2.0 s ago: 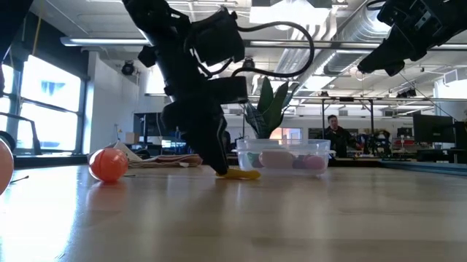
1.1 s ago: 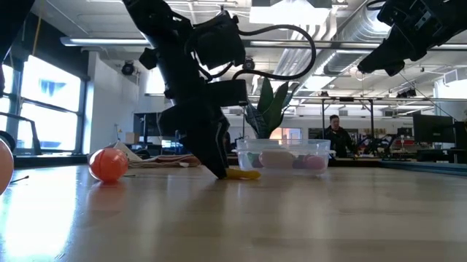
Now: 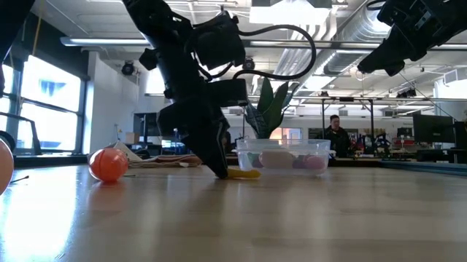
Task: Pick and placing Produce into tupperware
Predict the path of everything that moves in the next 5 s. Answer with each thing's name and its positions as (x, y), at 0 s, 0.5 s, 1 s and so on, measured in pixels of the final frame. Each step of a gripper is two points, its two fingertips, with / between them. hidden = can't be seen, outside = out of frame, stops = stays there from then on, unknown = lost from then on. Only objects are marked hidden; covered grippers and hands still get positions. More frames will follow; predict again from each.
yellow toy corn: (239, 173) (240, 147) (258, 134) (270, 131) (265, 159) (263, 163) (263, 168) stops
robot's left gripper: (225, 171)/(225, 172) (228, 145)/(227, 145) (276, 70)/(276, 70) (264, 128)/(264, 128) (262, 143)/(262, 143) (258, 144)/(257, 145) (255, 134)/(254, 133) (223, 55)/(219, 49) (136, 82)/(129, 79) (100, 111)/(83, 109) (144, 111)/(125, 114)

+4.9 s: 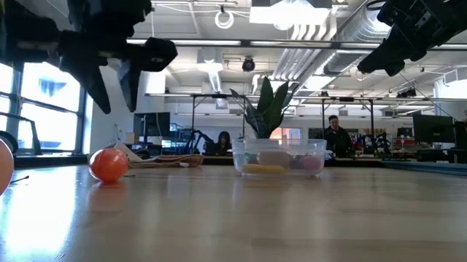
orange toy carrot: (108, 164) (108, 164) (108, 164) (108, 164) (108, 164) (108, 164) (108, 164) (109, 164) (112, 164) (116, 164) (118, 165)
robot's left gripper: (137, 104)/(118, 105) (146, 106)/(125, 109) (145, 117)/(117, 123) (126, 120)/(84, 123) (130, 133)/(94, 138) (135, 139)/(99, 142) (129, 147)/(92, 150) (132, 165)/(97, 169) (138, 164)/(104, 168) (141, 164)/(107, 169) (137, 165)/(109, 169)

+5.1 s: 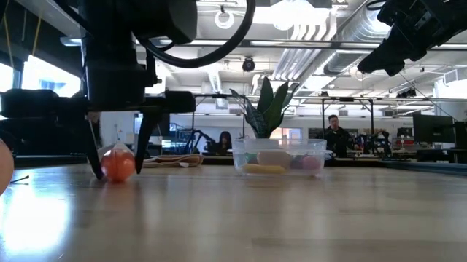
orange toy carrot: (118, 165) (119, 165) (182, 112) (246, 59) (282, 47) (276, 95) (270, 143) (268, 145) (267, 146) (266, 150) (266, 158)
robot's left gripper: (140, 165)/(109, 169) (139, 166)/(111, 169) (156, 159)/(129, 164) (264, 47)/(255, 55) (280, 59)/(279, 55) (279, 120)/(279, 121) (271, 140)/(268, 143) (268, 143)/(264, 147) (268, 143)/(265, 147) (268, 143)/(264, 147) (265, 137)/(260, 144)

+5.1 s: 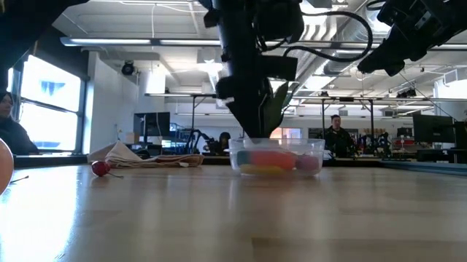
robot's left gripper: (263, 130)/(258, 135) (234, 59)/(230, 47) (188, 50)/(182, 39) (110, 103)/(104, 97) (110, 131)/(102, 129) (110, 125)/(89, 125) (115, 153)/(96, 159) (116, 159)/(98, 163) (116, 167)/(98, 172) (118, 168)/(101, 173) (113, 170)/(101, 173)

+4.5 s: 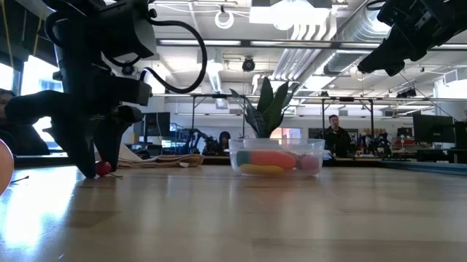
red toy cherry: (102, 168) (101, 168) (99, 169) (129, 145) (202, 92) (255, 90) (260, 134) (251, 146) (249, 148) hidden hidden
robot's left gripper: (118, 168)/(101, 173) (113, 170)/(101, 173) (110, 171)/(100, 174) (131, 153)/(123, 154) (217, 68)/(214, 67) (262, 88)/(261, 85) (259, 131)/(258, 131) (252, 139)/(251, 139) (252, 139)/(251, 139) (247, 138)/(246, 138) (203, 89)/(199, 82)

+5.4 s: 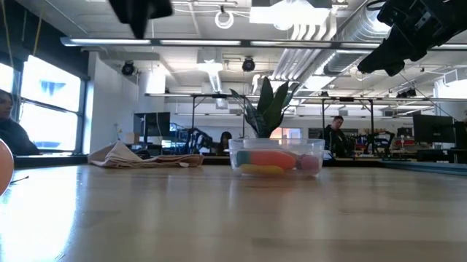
robot's left gripper: (146, 34)/(133, 21) (43, 89)/(37, 79) outside/(10, 116) outside/(12, 110) outside outside outside outside outside/(2, 179) outside outside

